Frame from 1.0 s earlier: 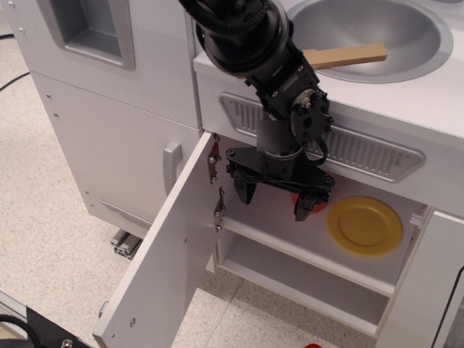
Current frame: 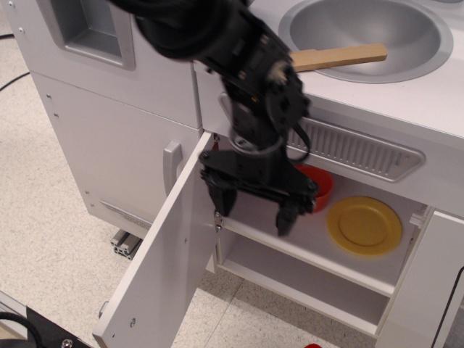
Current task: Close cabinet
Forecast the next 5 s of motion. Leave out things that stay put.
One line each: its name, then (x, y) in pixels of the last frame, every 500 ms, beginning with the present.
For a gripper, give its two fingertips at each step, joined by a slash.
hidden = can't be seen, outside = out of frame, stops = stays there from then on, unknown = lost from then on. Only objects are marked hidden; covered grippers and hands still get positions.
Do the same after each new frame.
white cabinet door: (164, 271) (164, 271) (164, 271) (198, 271) (255, 270) (282, 251) (288, 247) (288, 247) (288, 247) (303, 235) (307, 228)
black robot gripper: (225, 216)/(282, 236) (170, 212)/(225, 233) (146, 224)/(201, 246) (179, 236)/(238, 256) (232, 244)/(296, 257) (271, 220)/(337, 231) (211, 210)/(277, 223) (197, 253)/(254, 268) (206, 268)/(261, 278) (238, 260)/(292, 265) (239, 261)/(293, 266)

